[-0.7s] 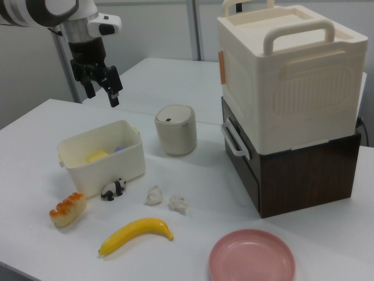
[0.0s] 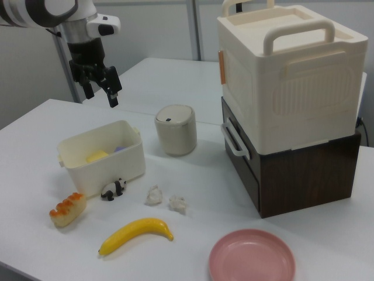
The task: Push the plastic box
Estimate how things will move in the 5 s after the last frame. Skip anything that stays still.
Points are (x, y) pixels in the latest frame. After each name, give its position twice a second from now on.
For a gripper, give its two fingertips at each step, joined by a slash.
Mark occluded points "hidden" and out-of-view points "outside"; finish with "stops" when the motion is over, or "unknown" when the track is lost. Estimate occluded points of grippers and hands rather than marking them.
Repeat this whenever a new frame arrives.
cream plastic box: (102, 158) (102, 158) (102, 158) (102, 158) (102, 158) (102, 158) (102, 158) (99, 154) (95, 150) (93, 147) (92, 145)
gripper: (114, 106)/(93, 99) (112, 126)/(81, 125) (118, 143)/(85, 149) (124, 161)/(94, 168) (123, 162)/(94, 170) (132, 157)/(105, 168) (133, 159)/(106, 170) (127, 153)/(102, 165) (124, 151)/(100, 164) (122, 140)/(98, 153) (118, 134)/(95, 147)

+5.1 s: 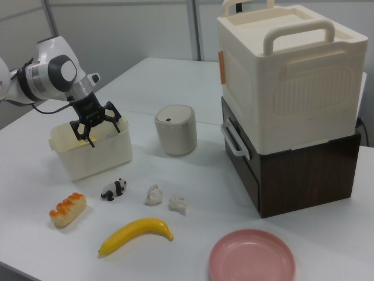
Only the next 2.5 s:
gripper: (118, 133)/(95, 146) (127, 112)/(102, 125) (121, 103)/(90, 109) (121, 111)/(97, 107) (124, 114)/(103, 106) (125, 119)/(104, 109)

